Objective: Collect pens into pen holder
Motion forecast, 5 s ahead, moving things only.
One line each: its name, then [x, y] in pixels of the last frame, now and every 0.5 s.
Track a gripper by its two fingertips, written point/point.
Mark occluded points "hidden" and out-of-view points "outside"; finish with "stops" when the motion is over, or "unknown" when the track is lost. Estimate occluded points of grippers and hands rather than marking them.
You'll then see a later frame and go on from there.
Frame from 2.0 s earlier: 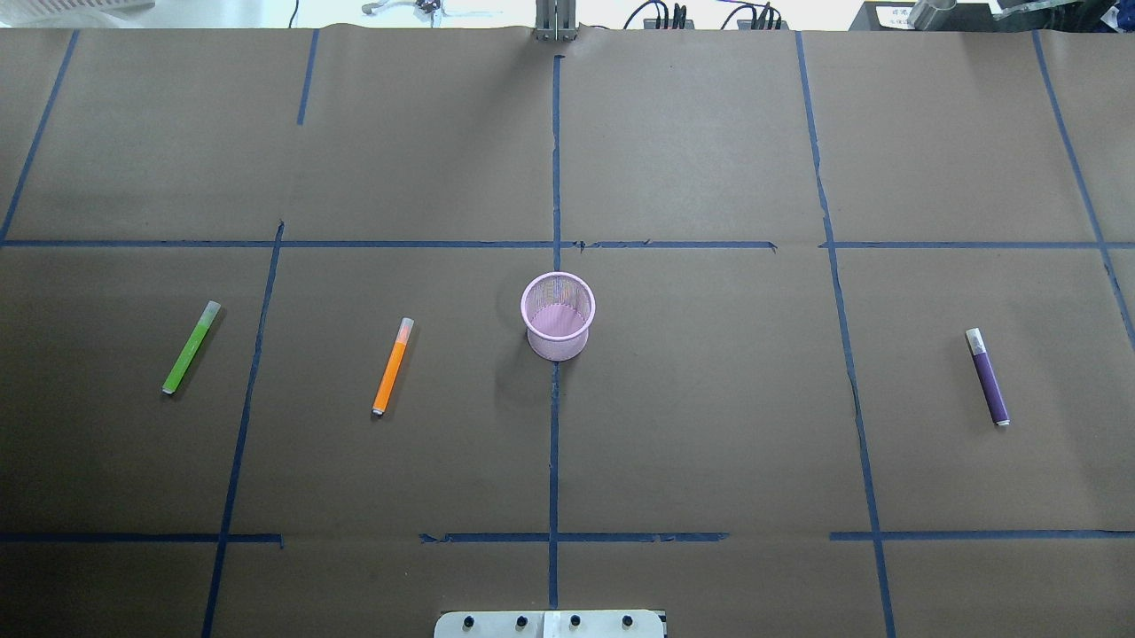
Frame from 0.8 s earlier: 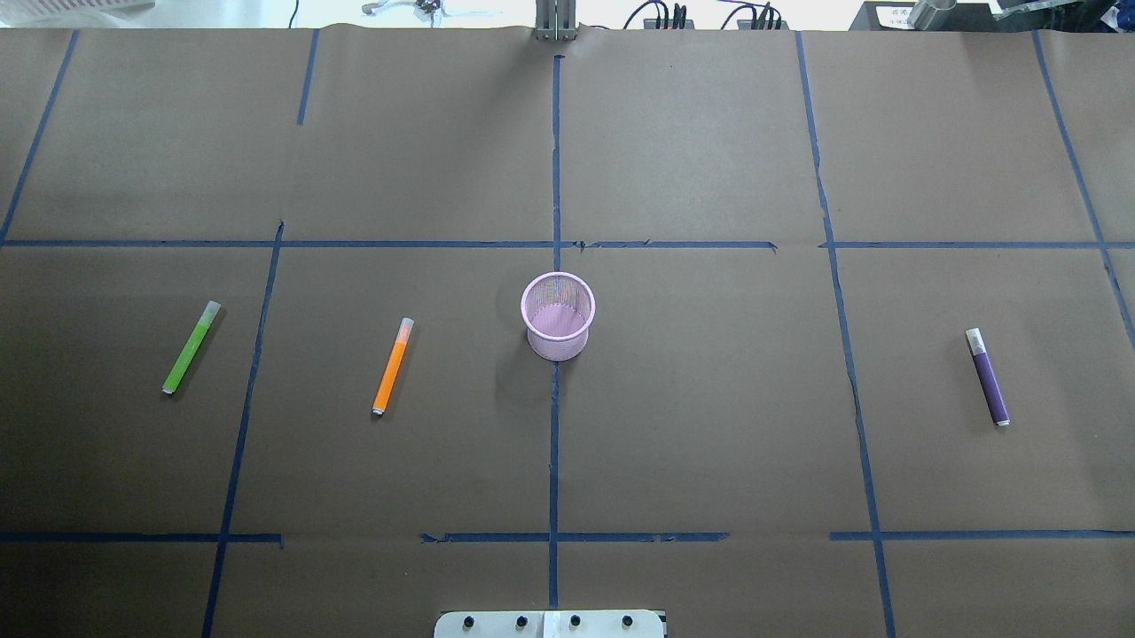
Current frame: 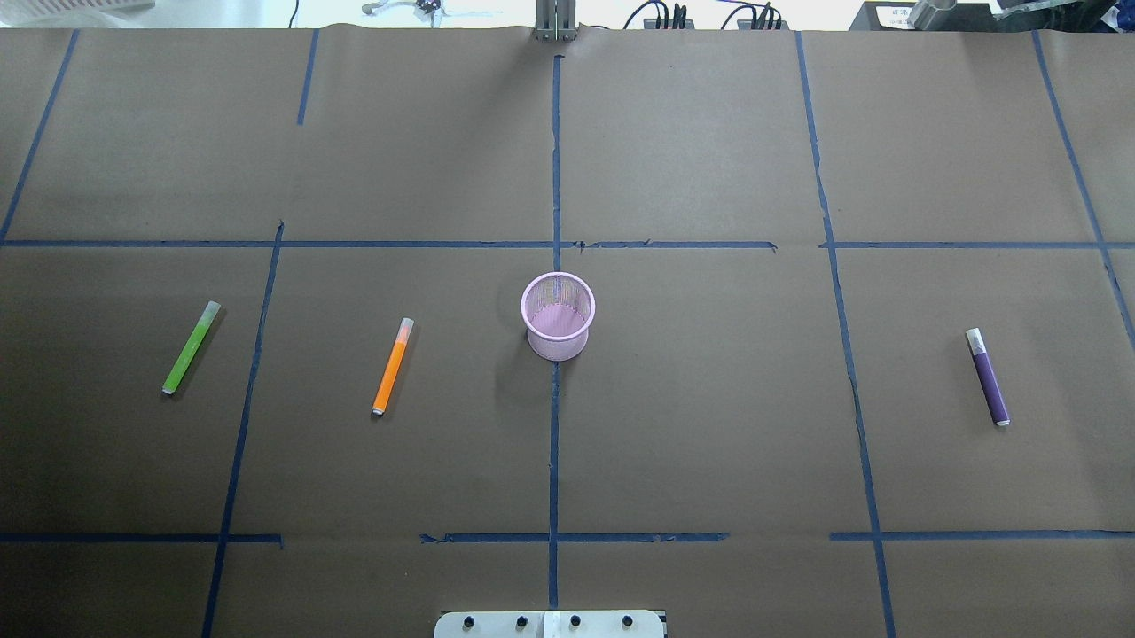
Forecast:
green pen: [192, 347] [192, 347] [192, 347] [192, 347] [192, 347] [192, 347] [192, 347] [192, 347] [192, 347] [190, 346] [241, 306]
robot's left gripper: outside outside/[12, 262] [54, 267]/[105, 292] [128, 288]/[180, 318] [154, 298]/[204, 329] [165, 302]/[209, 328] [176, 314]/[216, 337] [180, 327]/[214, 344] [180, 331]/[210, 347] [185, 336]/[204, 345] [201, 330]/[210, 335]

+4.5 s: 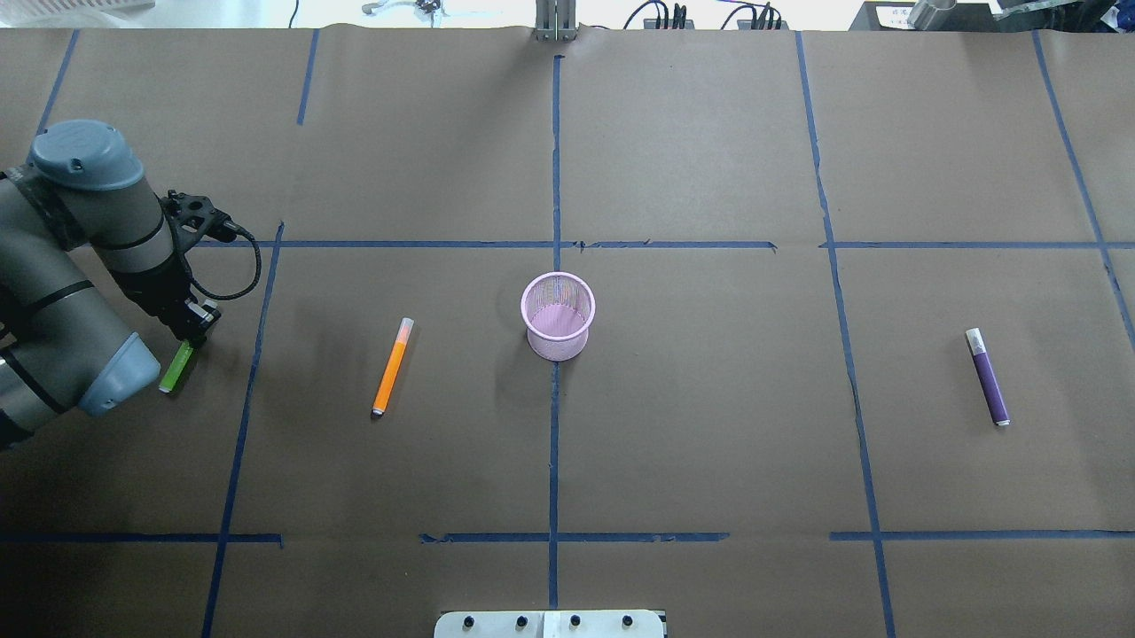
green pen: [190, 346] [243, 305] [297, 264] [386, 229] [482, 221] hidden hidden hidden [564, 307] stops
robot's left gripper: [186, 336]/[204, 345] [202, 329]/[212, 334] [279, 269]/[288, 274] [389, 215]/[401, 220] [481, 216]/[494, 220] [541, 219]/[554, 224] [556, 249]/[571, 255] [540, 247]/[597, 262] [480, 203]/[553, 215] [379, 180]/[450, 183] [353, 183]/[423, 184]

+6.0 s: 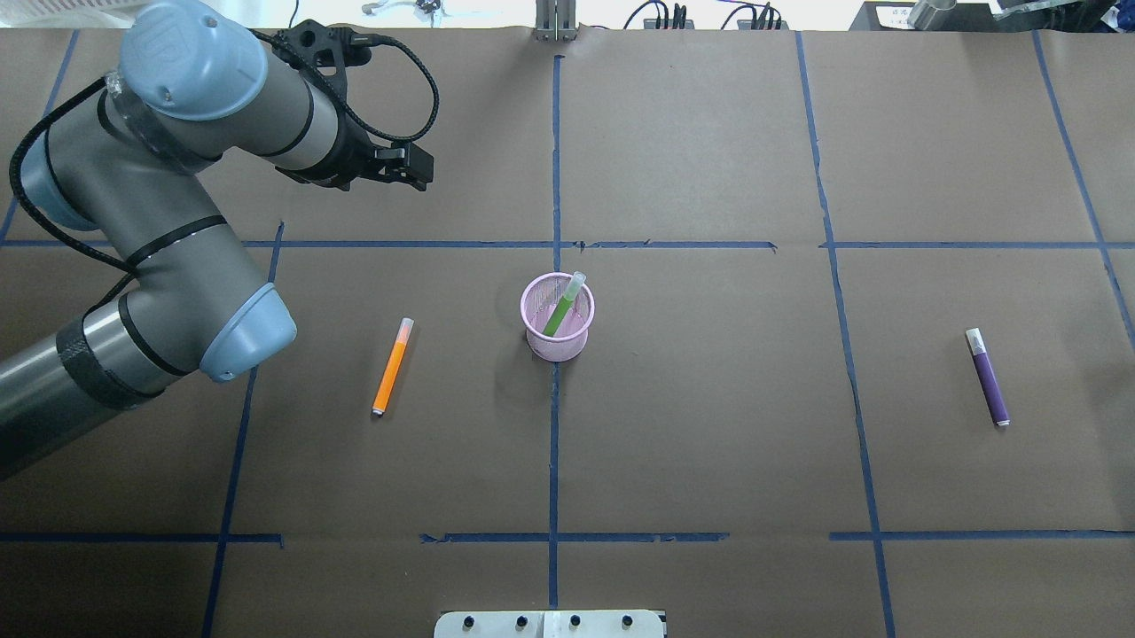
yellow pen: hidden hidden hidden hidden hidden [906, 186] [779, 196] [641, 221] [565, 242] [554, 279] hidden
robot's right gripper: outside outside outside outside outside [974, 200]/[986, 198] [737, 194]/[750, 194] [603, 224]/[617, 224] [555, 236]/[569, 233] [544, 254]/[557, 248] [544, 265]/[557, 259]

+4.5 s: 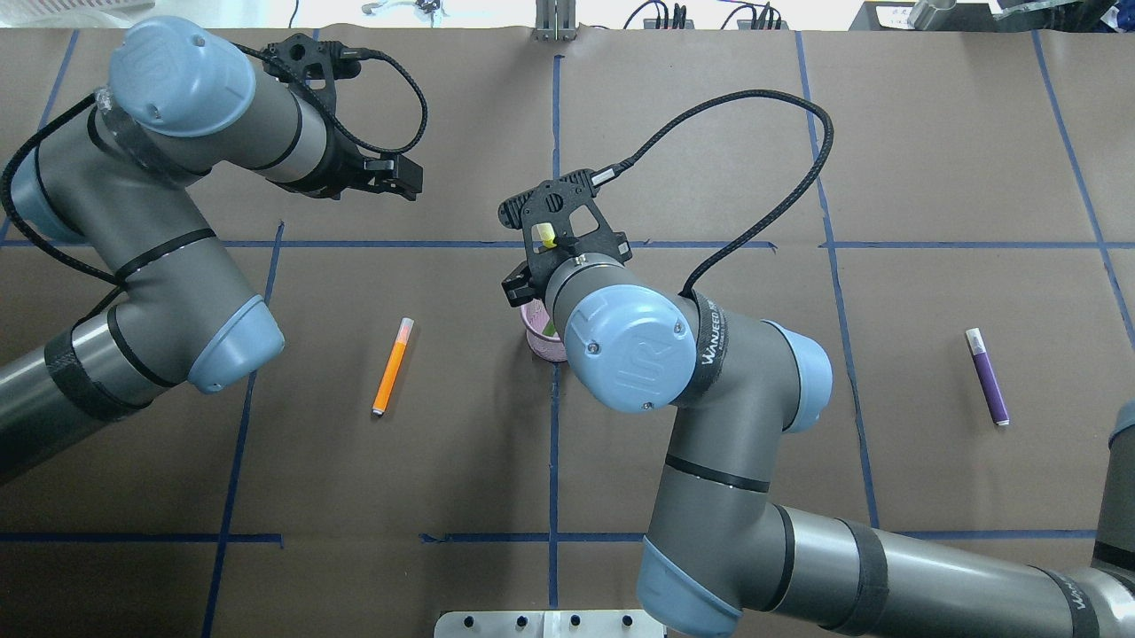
yellow pen: [553, 280] hidden hidden hidden hidden [541, 307] stops
robot's left gripper: [343, 192]/[412, 193] [343, 192]/[412, 193] [343, 193]/[412, 193] [359, 245]/[426, 239] [367, 327]/[431, 329] [364, 346]/[419, 362] [376, 344]/[422, 361] [379, 342]/[421, 358] [381, 345]/[414, 358] [384, 348]/[408, 357] [392, 351]/[402, 355]
robot's right gripper: [545, 254]/[557, 249] [544, 266]/[557, 259] [528, 275]/[563, 257] [531, 252]/[568, 234] [604, 214]/[643, 202] [649, 198]/[690, 194] [662, 201]/[703, 198] stops

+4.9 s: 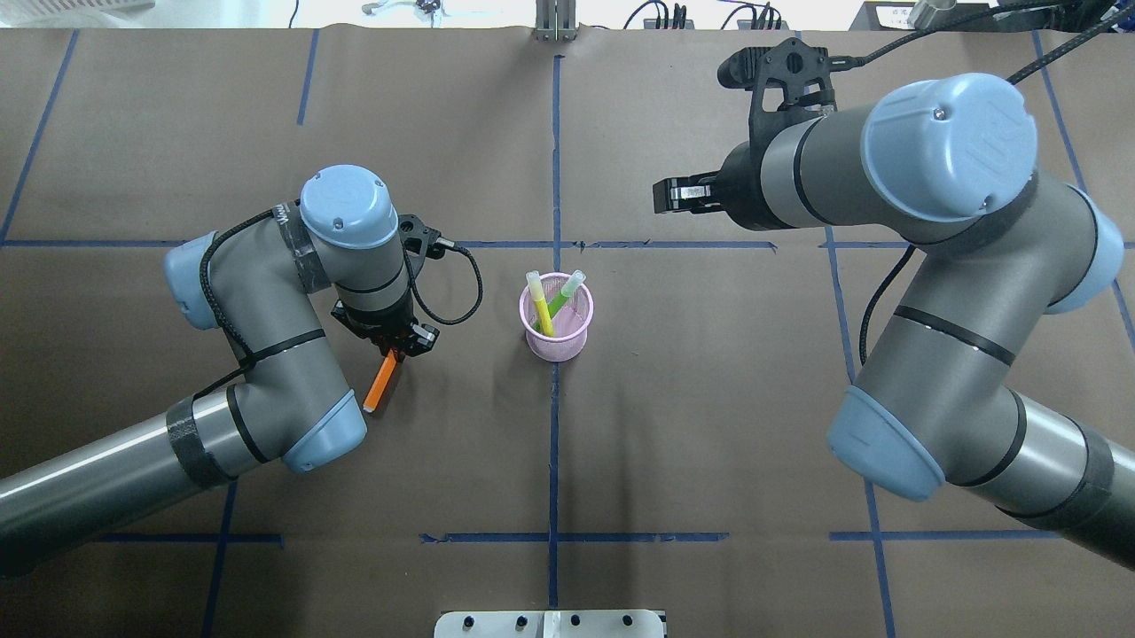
orange pen: [388, 365] [425, 313] [463, 261] [500, 229] [537, 243] [539, 290] [541, 323] stops
robot's left gripper: [391, 352]/[402, 356] [405, 320]/[417, 324] [449, 239]/[462, 241] [499, 218]/[512, 217] [529, 229]/[542, 228] [533, 246]/[553, 245] [516, 246]/[583, 243] [500, 208]/[572, 201] [429, 183]/[495, 171] [392, 196]/[455, 184] [386, 197]/[450, 185]
robot's right gripper: [660, 202]/[708, 199] [660, 197]/[708, 193] [668, 185]/[716, 182] [679, 186]/[727, 184] [685, 191]/[734, 188] [703, 201]/[750, 199] [741, 210]/[792, 208] [782, 218]/[837, 218] [871, 254]/[923, 254] [947, 298]/[994, 297] [969, 318]/[1014, 319]

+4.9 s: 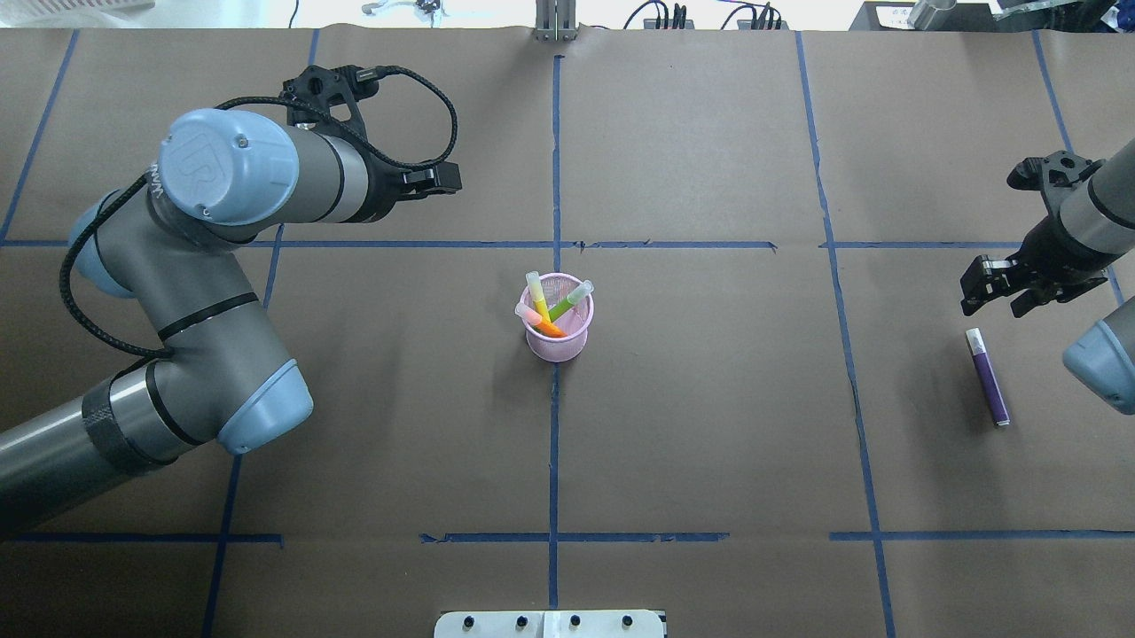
purple pen: [988, 376] [988, 376] [988, 376] [990, 377] [986, 374] [923, 328] [783, 257] [643, 230] [582, 236] [571, 251] [566, 275]
robot's left gripper: [386, 197]/[450, 185] [386, 196]/[450, 184] [387, 196]/[452, 183] [387, 195]/[453, 182] [388, 194]/[453, 181] [389, 192]/[455, 179] [386, 190]/[452, 176] [377, 182]/[443, 168] [347, 190]/[412, 177] stops
robot's right gripper: [964, 312]/[1010, 314] [977, 333]/[1021, 335] [957, 357]/[999, 358] [974, 372]/[992, 372] [977, 374]/[989, 374] [927, 334]/[938, 333] [774, 247]/[786, 246] [625, 218]/[639, 218] [570, 229]/[584, 230] [565, 239]/[579, 239] [559, 263]/[573, 264]

